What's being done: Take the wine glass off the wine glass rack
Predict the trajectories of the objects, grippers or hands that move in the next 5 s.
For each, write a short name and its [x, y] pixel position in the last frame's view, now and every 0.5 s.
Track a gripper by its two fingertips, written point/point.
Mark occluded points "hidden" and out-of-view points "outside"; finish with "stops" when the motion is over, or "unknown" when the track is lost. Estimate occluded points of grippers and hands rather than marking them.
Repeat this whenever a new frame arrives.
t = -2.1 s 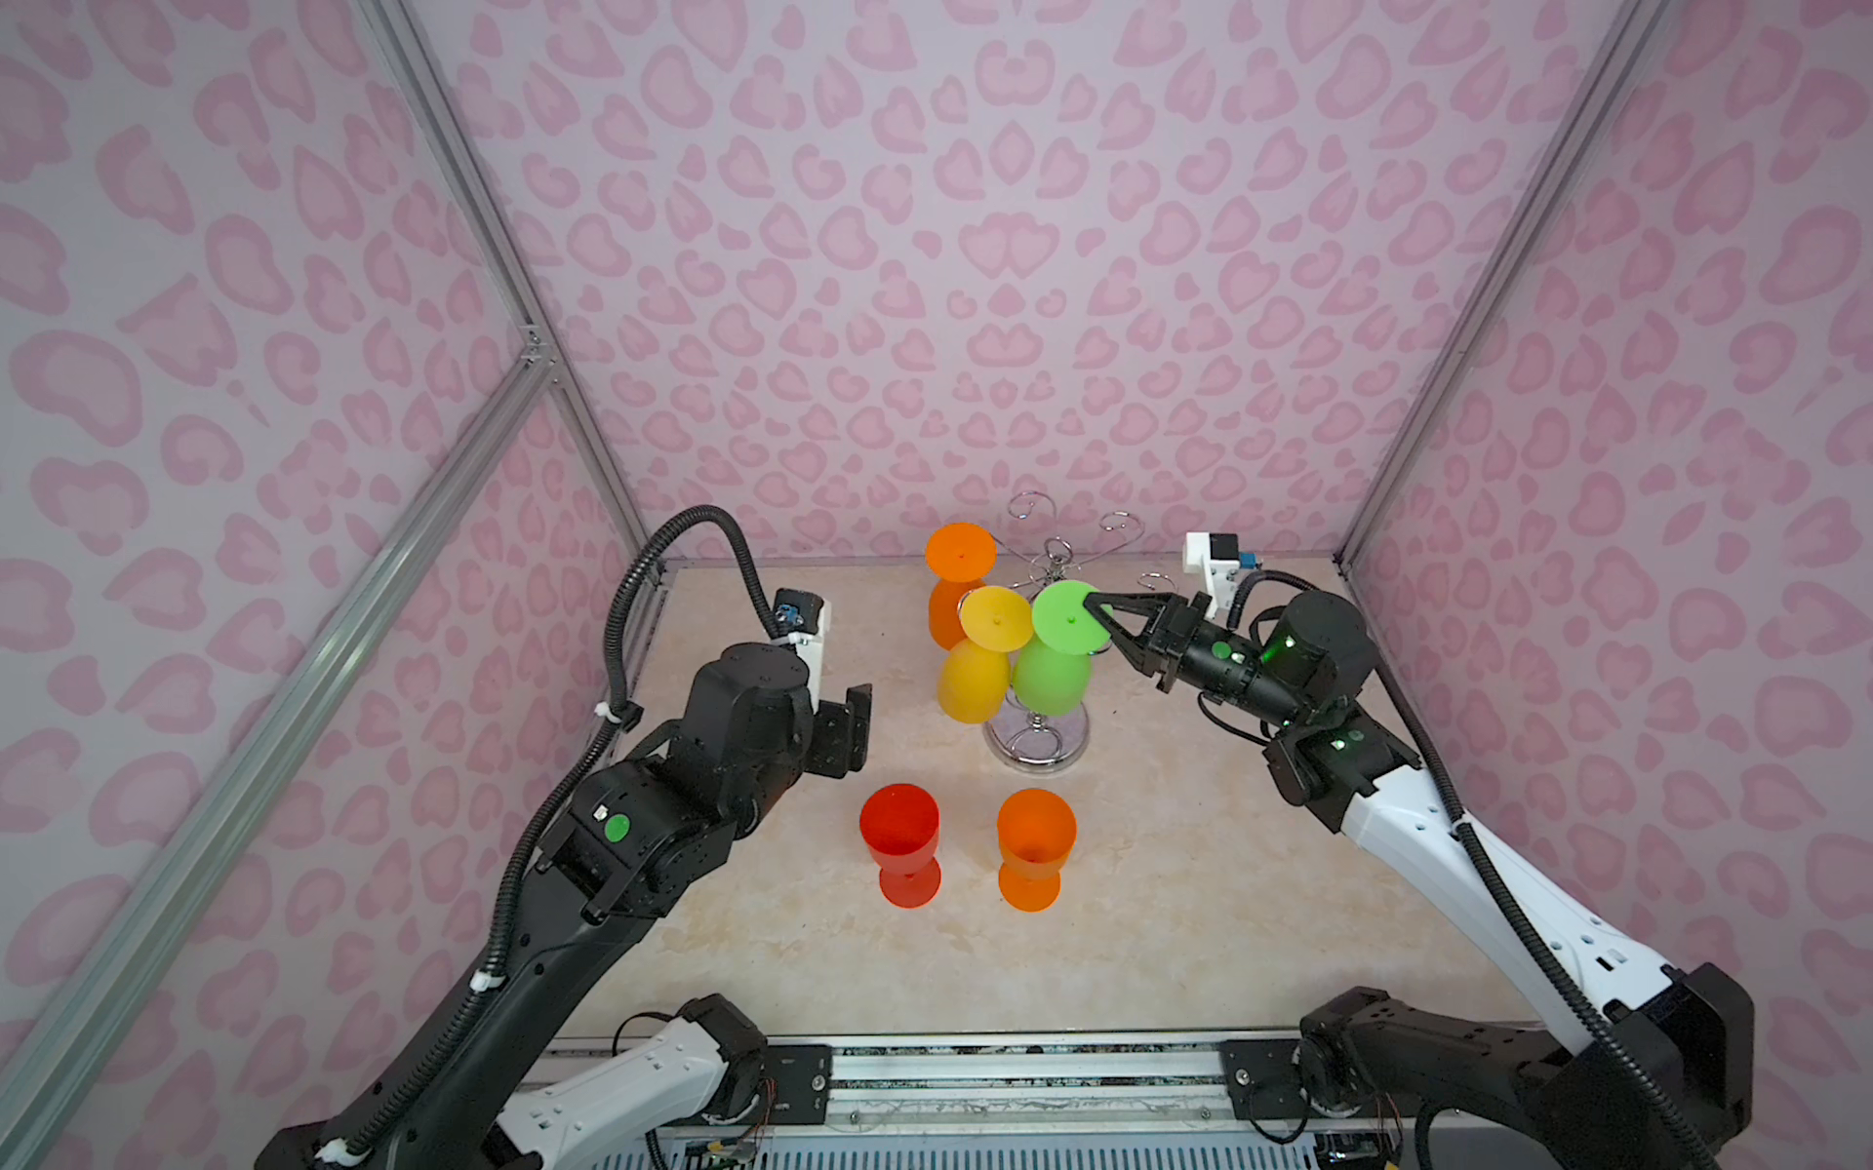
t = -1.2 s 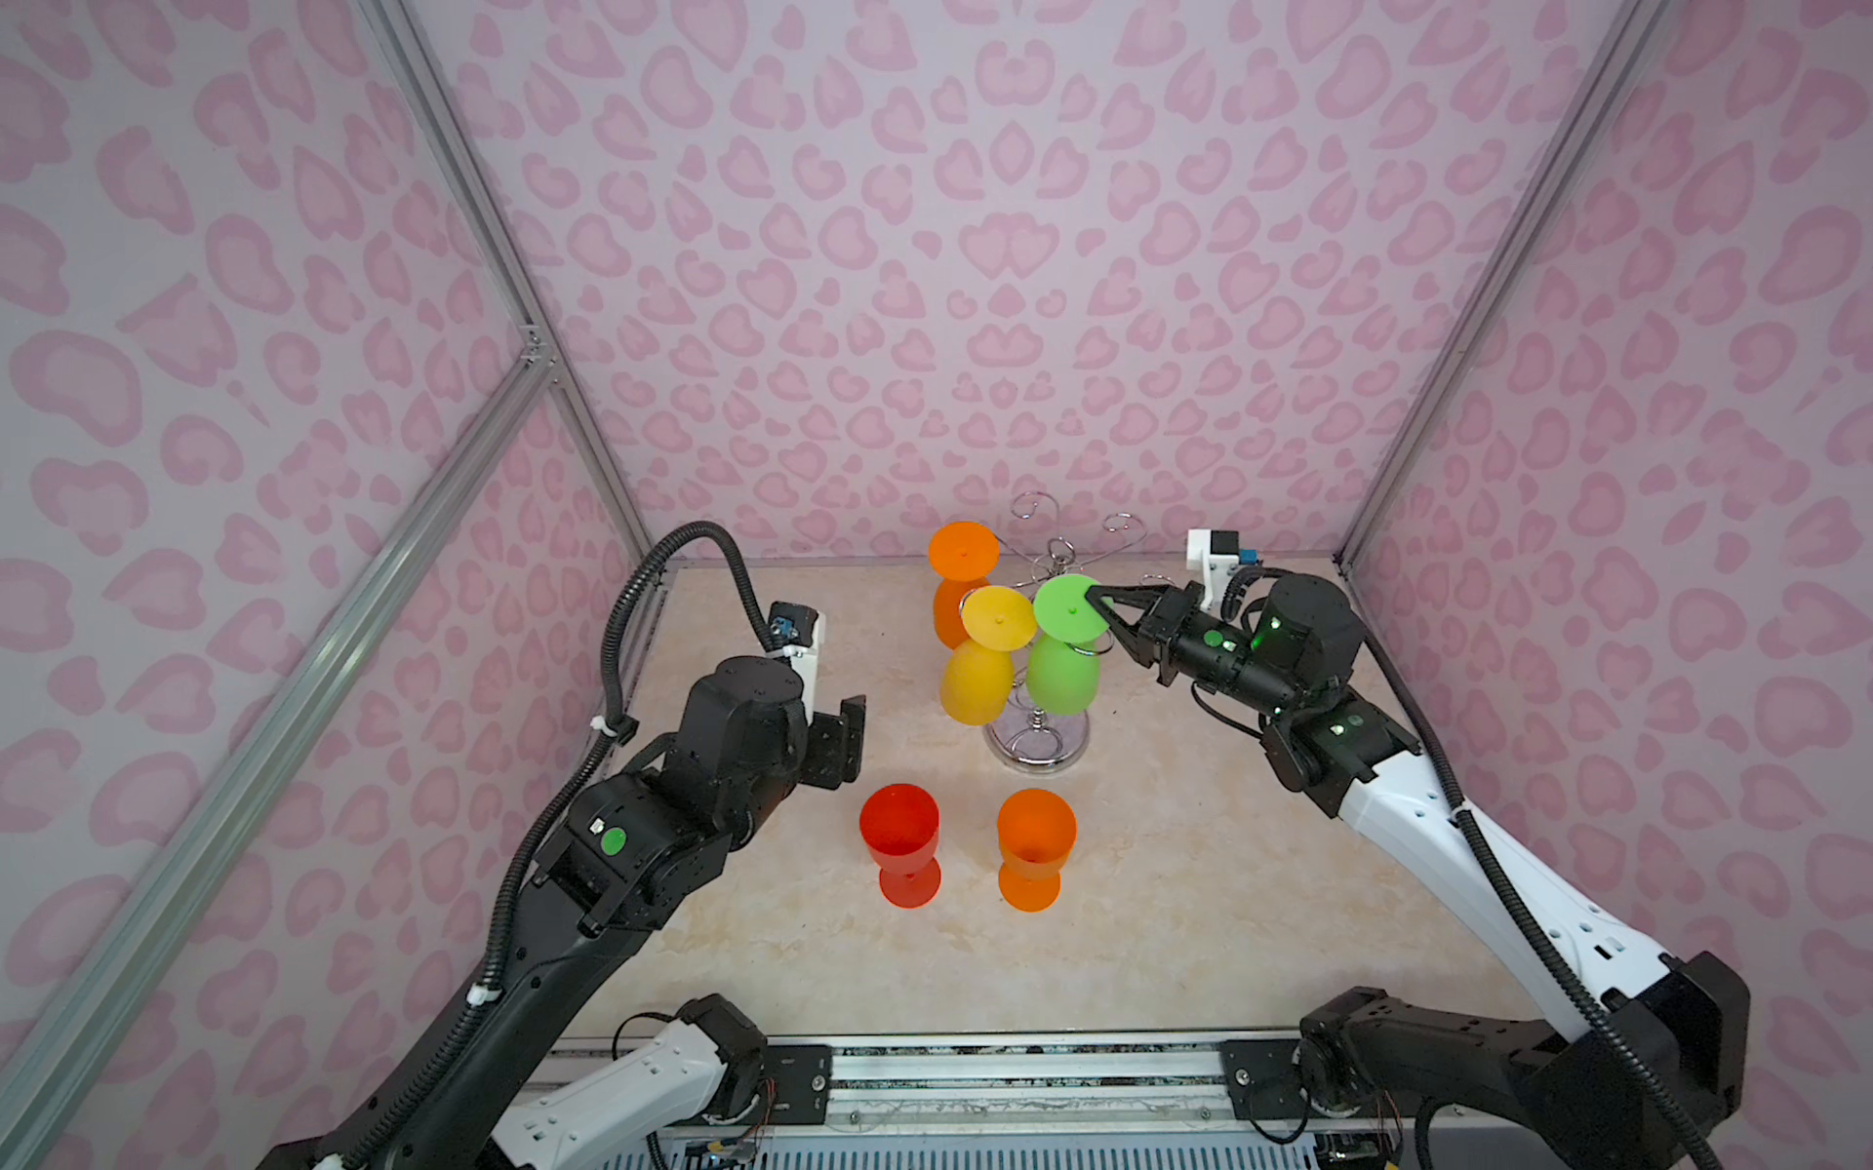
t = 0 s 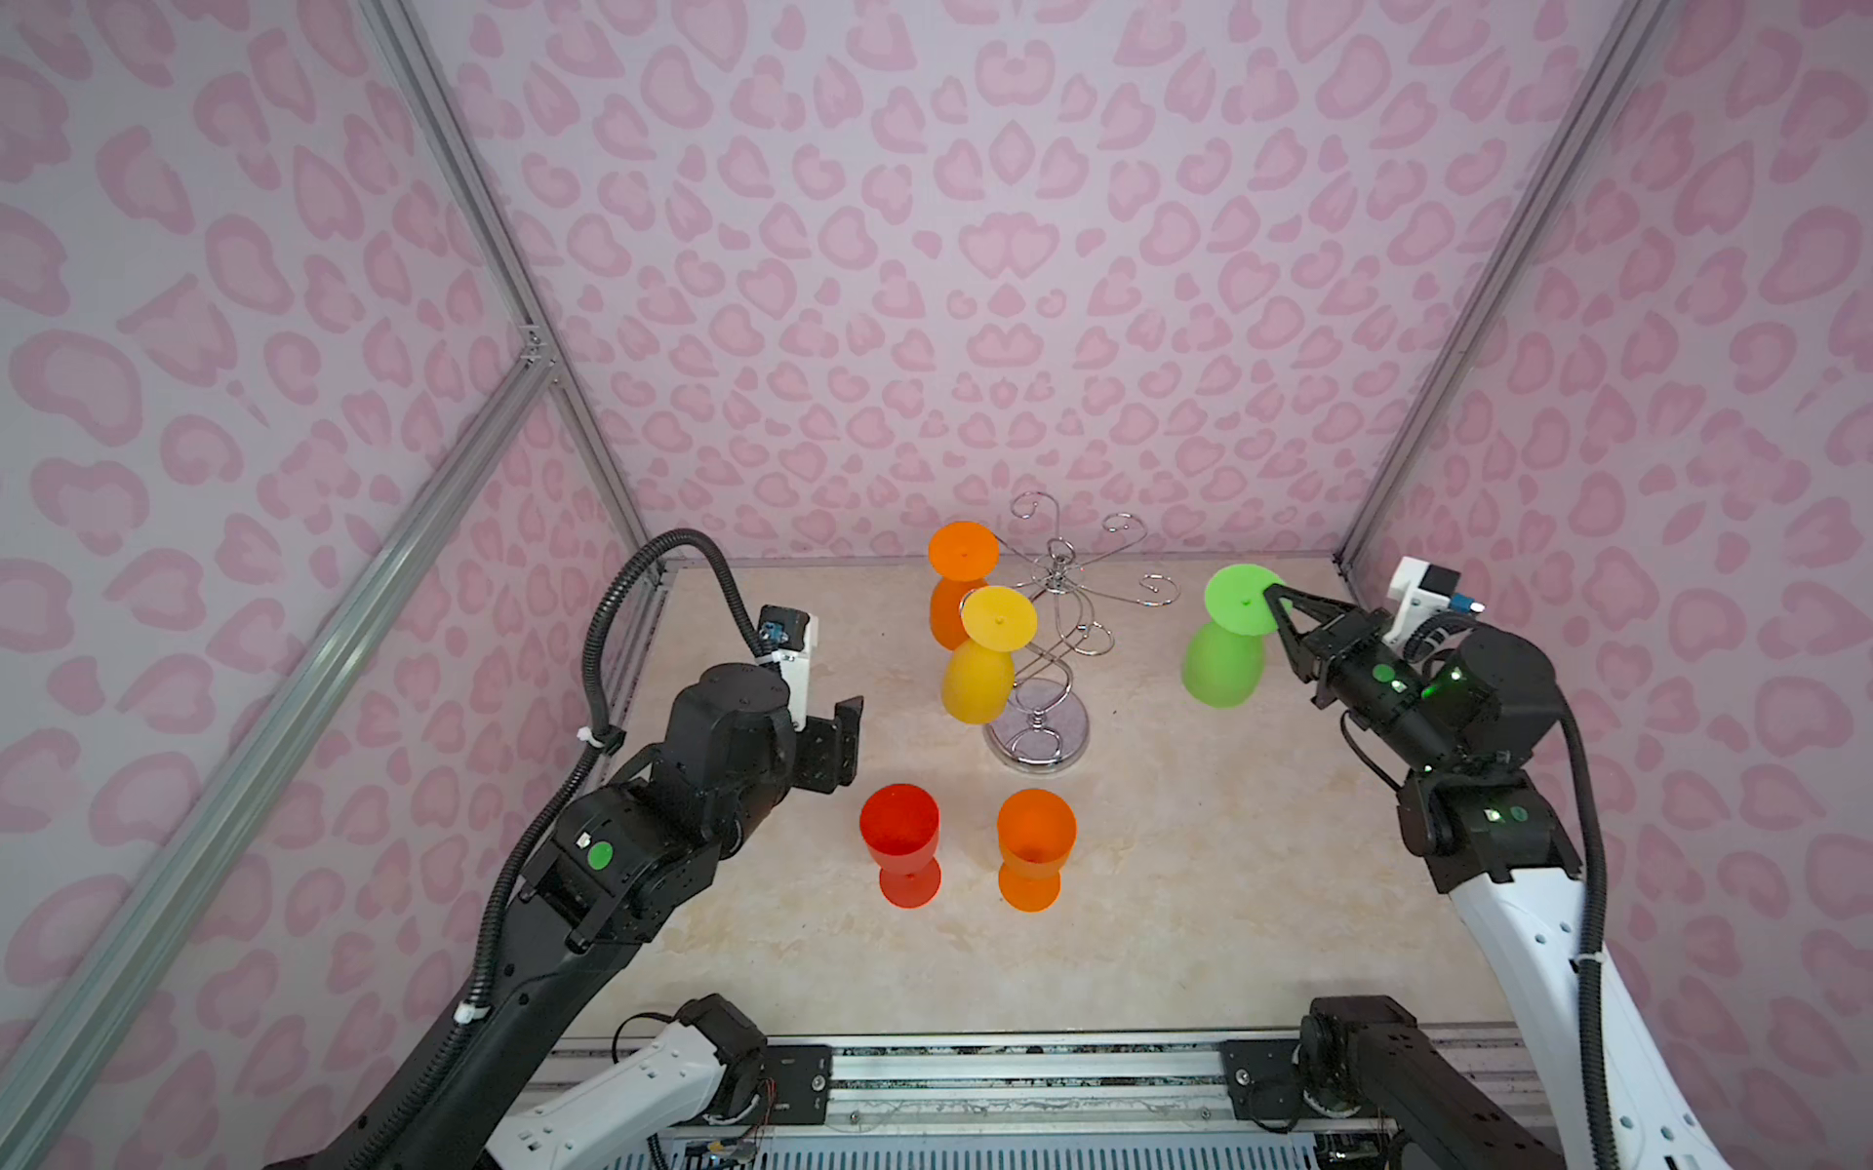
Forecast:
green wine glass: [1229, 638] [1367, 535] [1203, 531] [1120, 540] [1113, 546] [1109, 553] [1089, 563] [1074, 576] [1081, 599] [1140, 684] [1175, 762]
robot's left gripper: [787, 687]/[859, 701] [931, 650]/[976, 690] [1012, 571]/[1020, 617] [1026, 556]/[1025, 598] [1015, 575]/[1012, 624] [1006, 585]/[1011, 634] [1013, 573]/[1020, 615] [1008, 597]/[1009, 609] [1011, 639]/[1010, 642] [1096, 699]/[1097, 703] [1151, 791]/[1153, 795]
robot's right gripper: [1268, 589]/[1268, 590] [1427, 514]/[1427, 514] [1301, 503]/[1299, 503] [1215, 534]/[1213, 534] [1228, 535]/[1226, 535] [1220, 541]/[1219, 541] [1214, 552]/[1212, 552] [1215, 553]/[1213, 552] [1216, 567]/[1182, 567] [1302, 600]/[1339, 610] [1389, 672]/[1463, 703]

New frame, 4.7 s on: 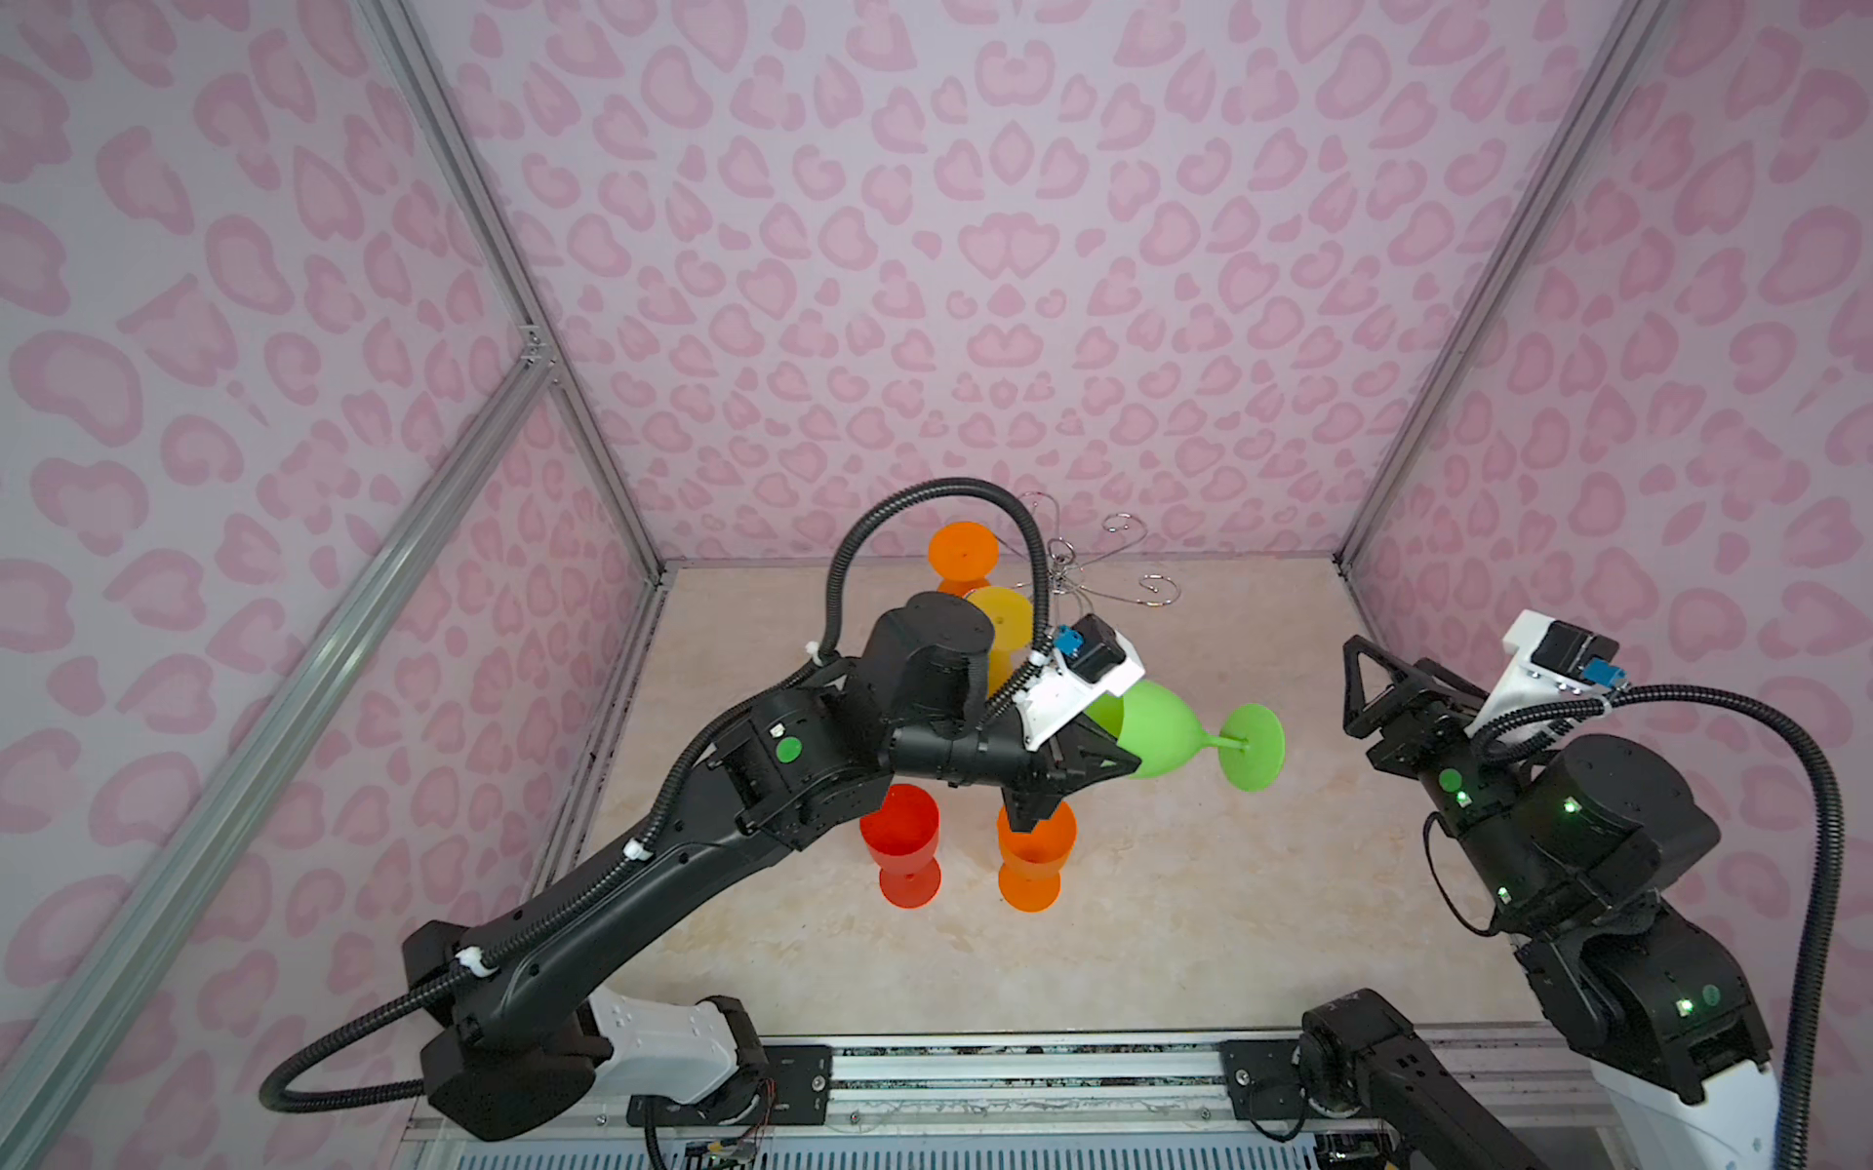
green wine glass: [1176, 734] [1174, 781] hidden [1123, 819] stops
robot's left gripper: [1134, 759]/[1136, 763] [1147, 797]/[1149, 800] [1151, 818]/[1152, 822] [1136, 830]/[1136, 833] [1131, 837]/[1132, 841] [1138, 814]/[1147, 843] [1127, 752]/[1144, 792] [945, 659]/[976, 661] [978, 664]/[997, 648] [989, 645]/[1005, 631] [994, 639]/[1002, 632]
robot's right gripper: [1349, 639]/[1409, 660] [1396, 682]/[1472, 715] [1361, 683]/[1437, 717] [1349, 675]/[1413, 712] [1337, 678]/[1399, 713] [1333, 673]/[1392, 707] [1326, 673]/[1382, 708] [1308, 667]/[1359, 701] stops

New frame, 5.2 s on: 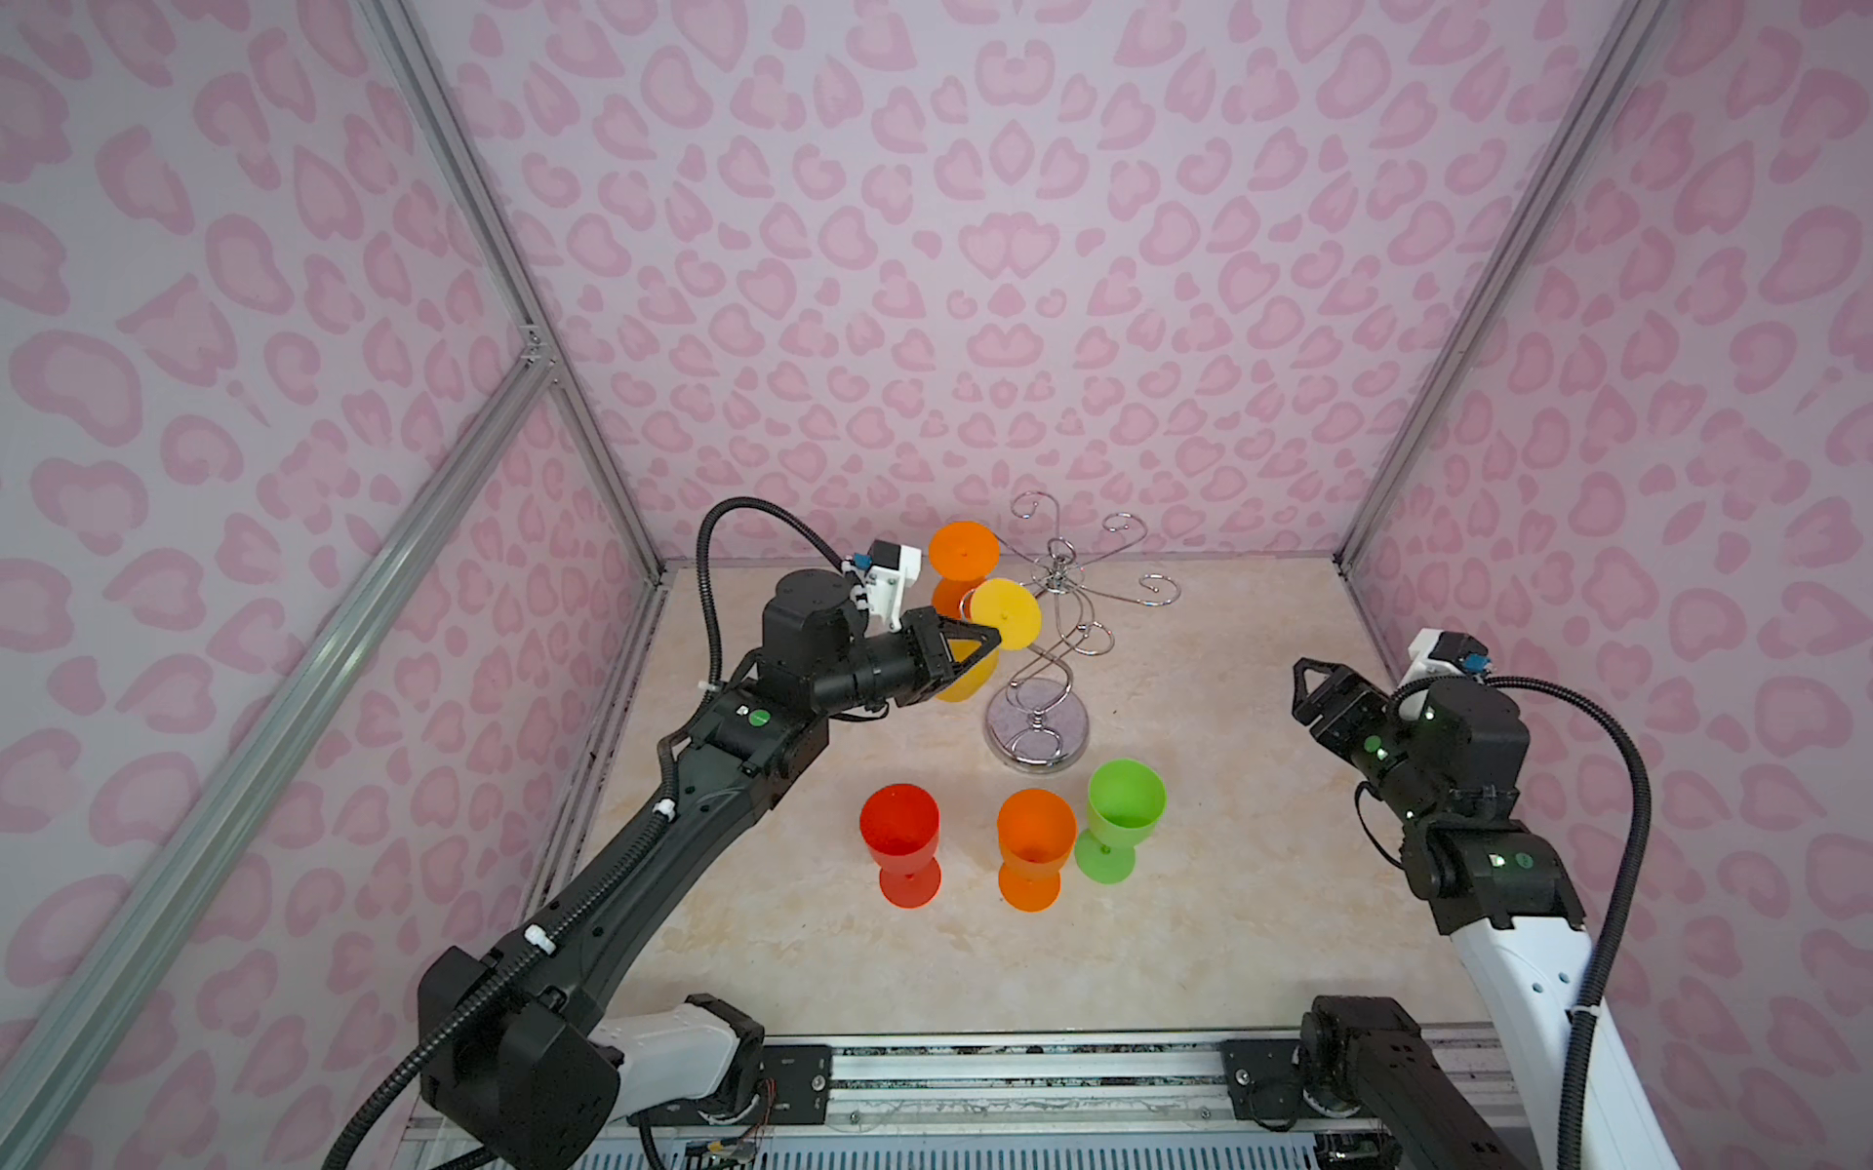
robot's left gripper: [996, 639]/[999, 636] [995, 640]/[996, 639] [991, 633]/[993, 632] [970, 633]/[971, 631] [968, 613]/[969, 610] [987, 611]/[988, 608] [1002, 624]/[1003, 621] stops

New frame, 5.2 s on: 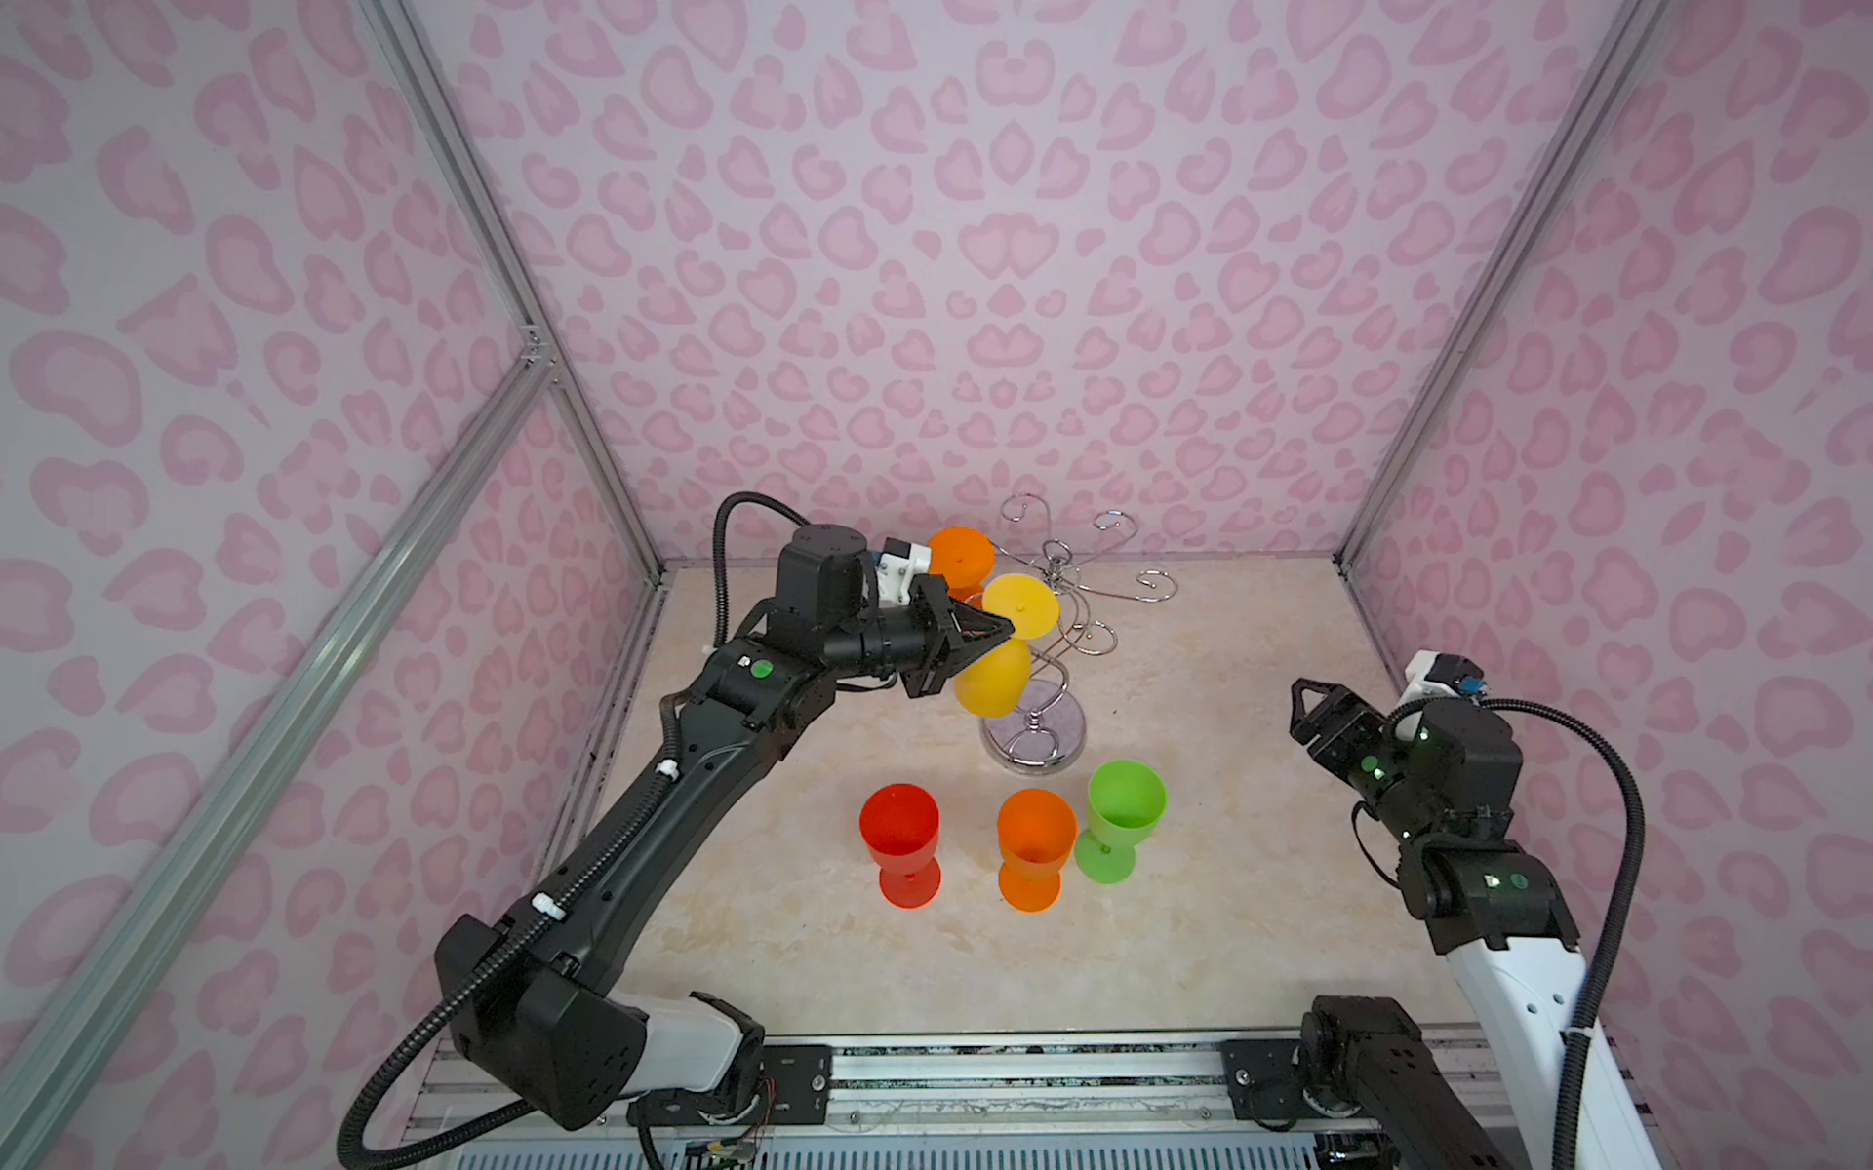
yellow wine glass: [1004, 646] [1006, 665] [1009, 637] [1024, 537] [1085, 485] [1130, 487] [1144, 498] [1155, 505] [1215, 497] [1378, 504] [1295, 677]
robot's left gripper: [1009, 629]/[1011, 626] [1021, 648]/[1022, 645] [991, 672]/[992, 669] [969, 592]/[969, 591] [1036, 509]/[1034, 507] [1066, 529]/[1064, 528] [1079, 524]/[1076, 522] [1081, 520]/[1077, 518] [1100, 536]/[1069, 513] [1111, 553]/[1075, 535] [1005, 528]/[1030, 536]
robot's right gripper: [1298, 684]/[1345, 718] [1298, 683]/[1344, 718] [1296, 676]/[1342, 712] [1277, 644]/[1307, 667] [1244, 579]/[1238, 568] [1235, 547]/[1212, 527] [1225, 536]/[1203, 520] [1221, 536]/[1209, 527] [1245, 541]/[1244, 540] [1429, 485]/[1430, 485] [1301, 684]/[1302, 684]

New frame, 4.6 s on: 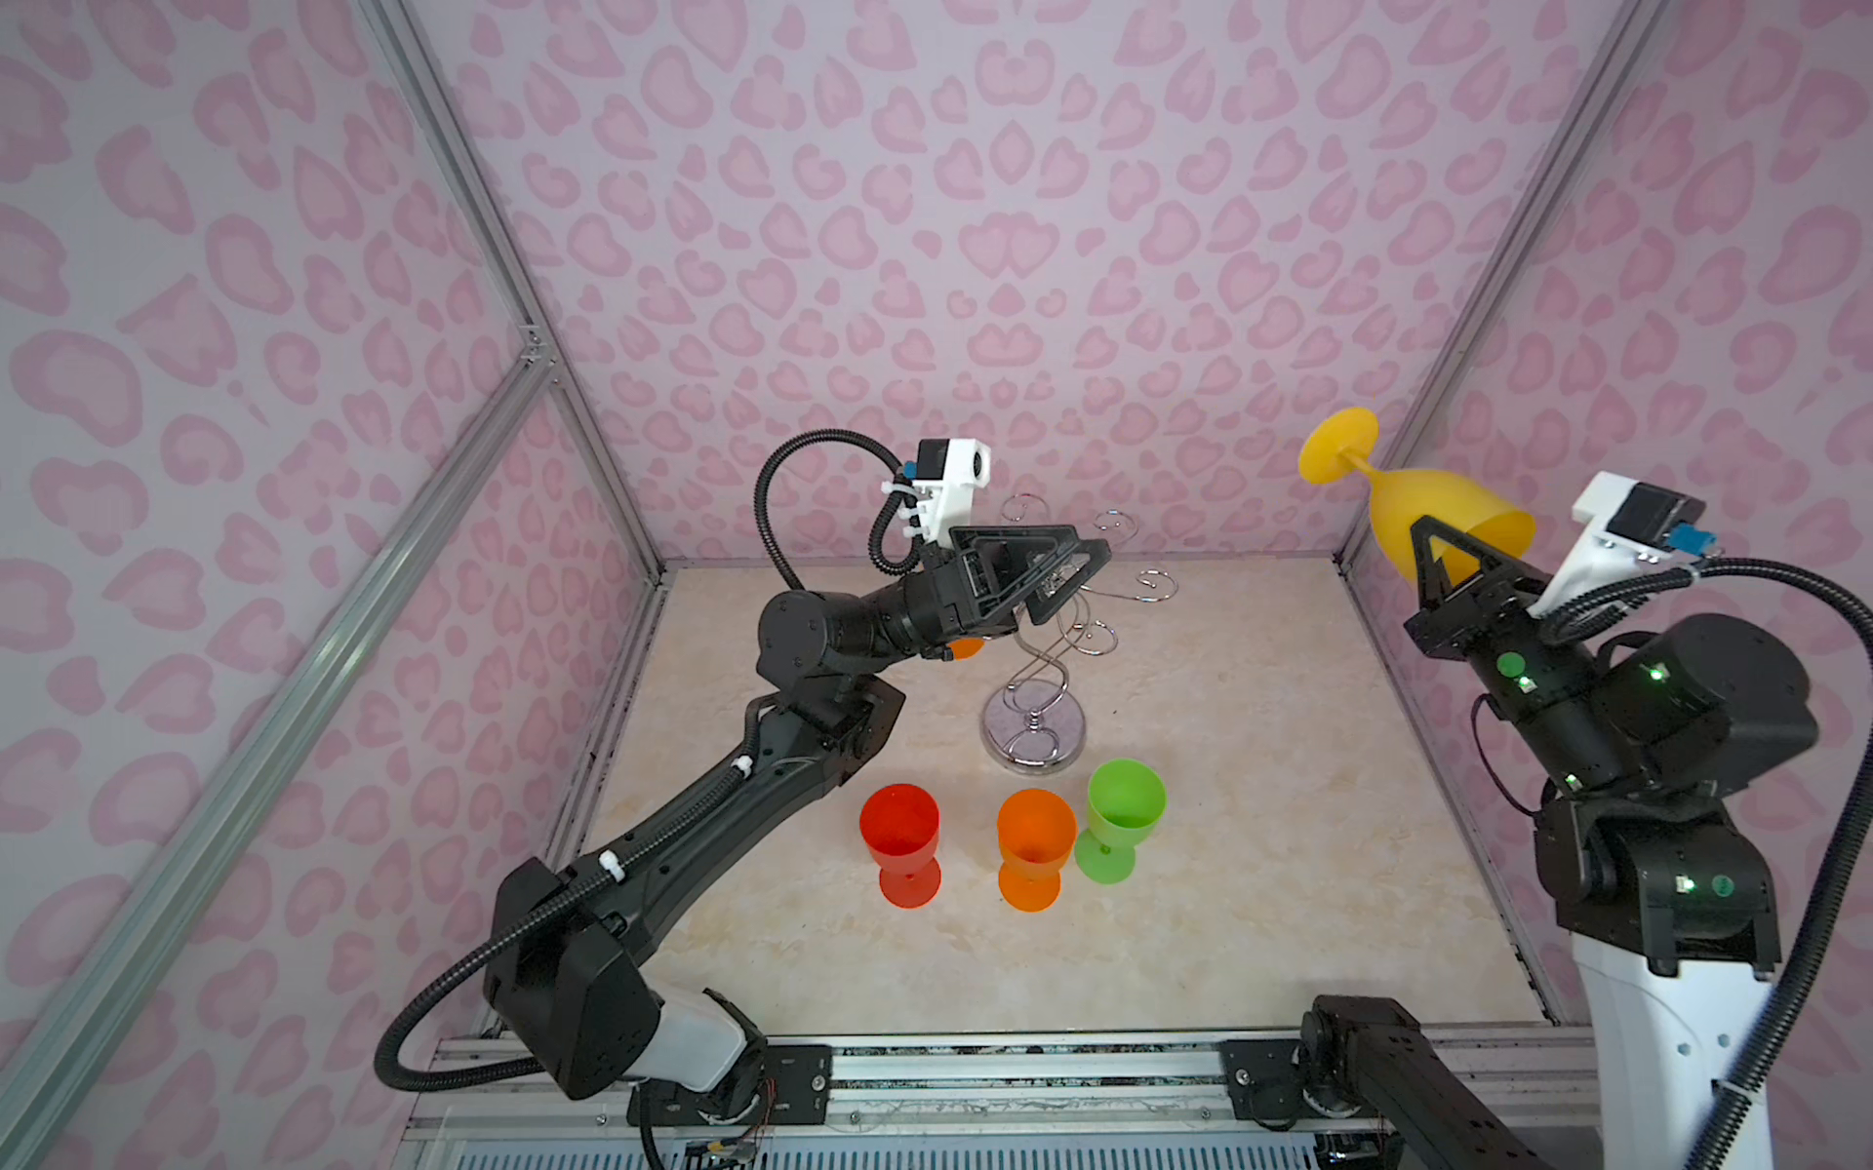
yellow wine glass: [1419, 509] [1264, 720] [1197, 740] [1180, 741] [1167, 736] stops
robot's left gripper: [1107, 550]/[1076, 539] [954, 532]/[996, 538] [836, 580]/[903, 578] [827, 587]/[895, 584] [828, 595]/[895, 592] [817, 604]/[893, 599] [808, 612]/[886, 596] [882, 592]/[923, 559] [914, 583]/[939, 551] [932, 570]/[943, 550] [935, 568]/[941, 556]
robot's right gripper: [1416, 522]/[1417, 522] [1267, 706]/[1268, 706] [1186, 724]/[1187, 724] [1160, 727]/[1161, 727] [1151, 720]/[1159, 719] [1149, 710]/[1169, 708] [1171, 702]/[1195, 700] [1261, 691]/[1292, 697] stops

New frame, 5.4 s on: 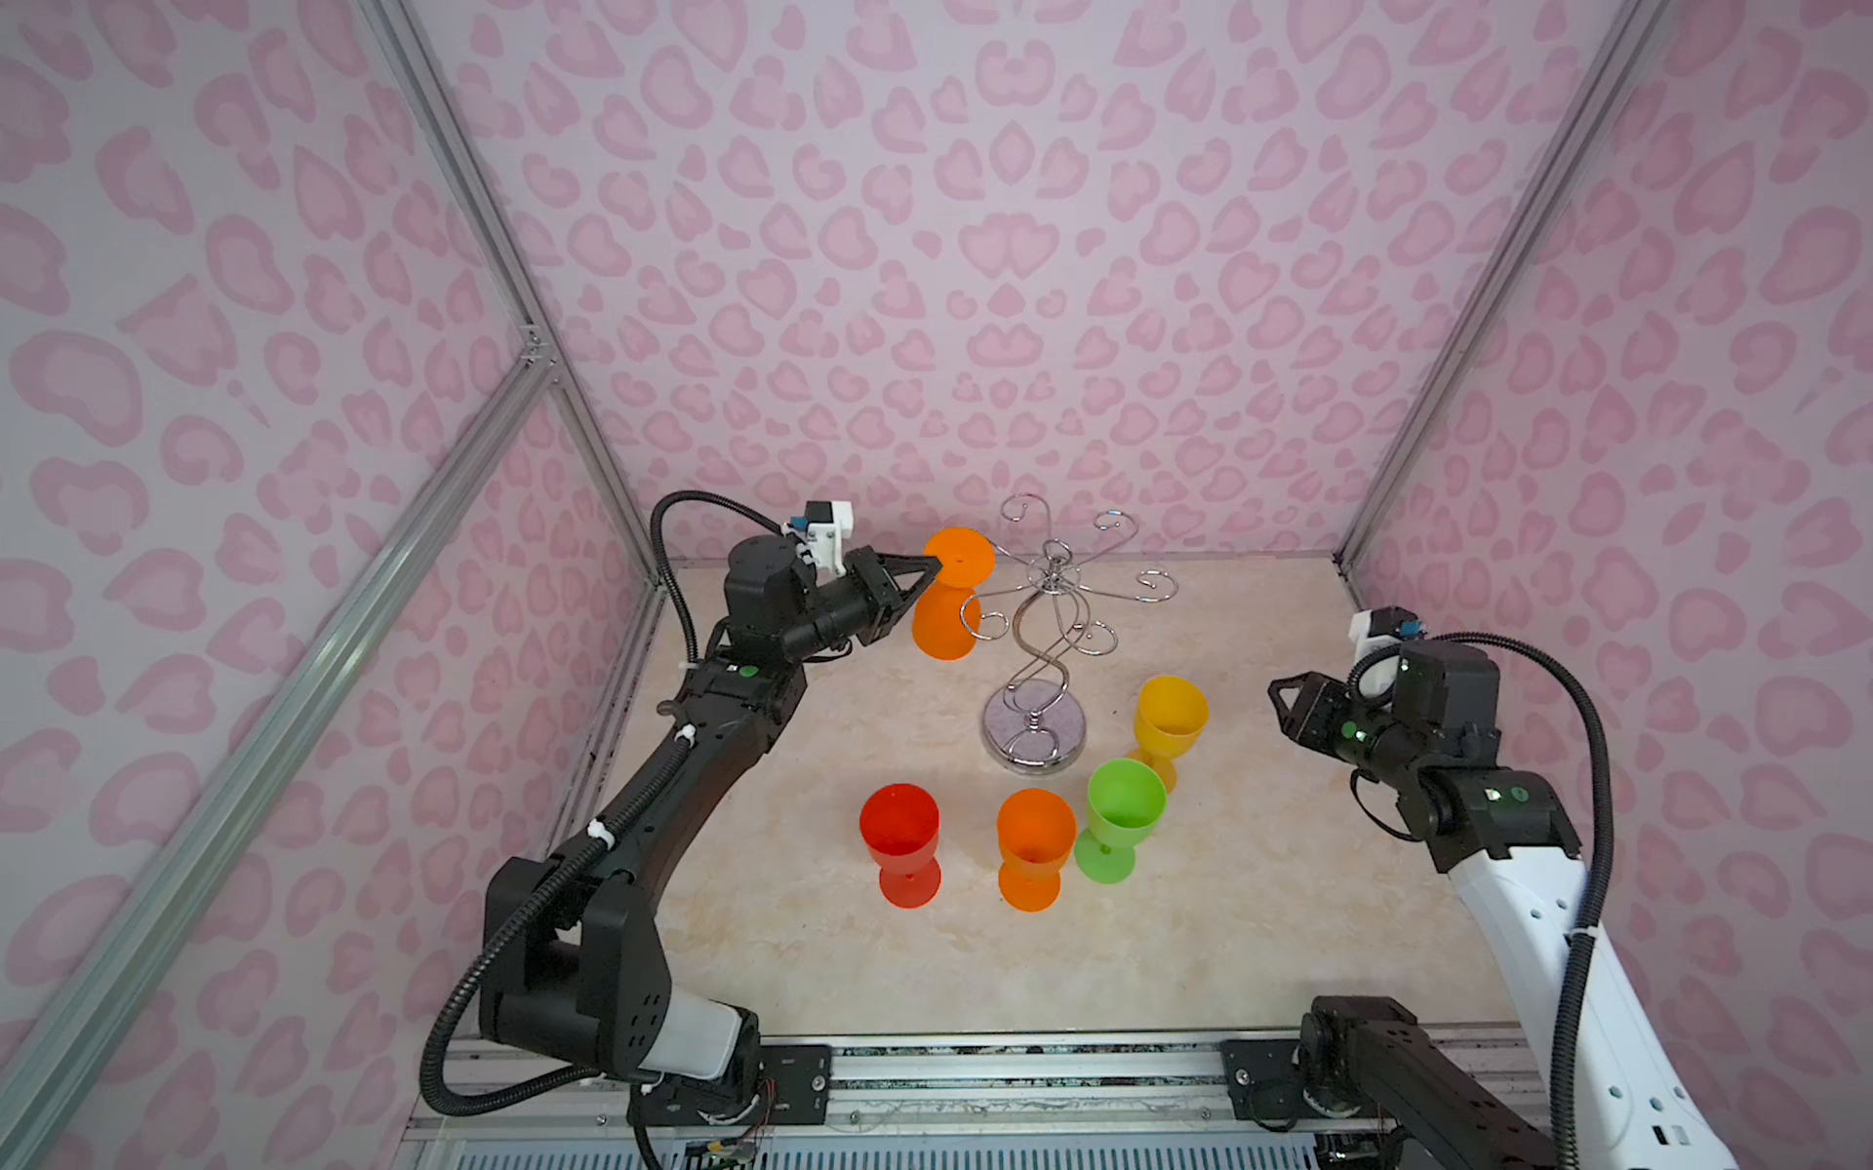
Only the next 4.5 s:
orange wine glass: [951, 594] [951, 585] [946, 566] [948, 560] [970, 564] [983, 576] [954, 590] [873, 590] [881, 534] [1015, 500]
robot's left gripper: [937, 567]/[939, 563] [938, 567]/[939, 565] [924, 546]/[924, 545] [926, 538]/[926, 536] [949, 532]/[949, 530] [960, 549]/[960, 547] [944, 570]/[945, 568] [840, 584]/[840, 583] [823, 542]/[823, 540] [946, 505]/[945, 505]
robot's right gripper: [1272, 686]/[1302, 698] [1270, 691]/[1300, 703] [1268, 695]/[1297, 707] [1269, 694]/[1298, 706] [1268, 690]/[1297, 702] [1265, 692]/[1293, 704] [1263, 692]/[1291, 704] [1265, 693]/[1292, 704] [1279, 664]/[1302, 672] [1286, 602]/[1303, 604]

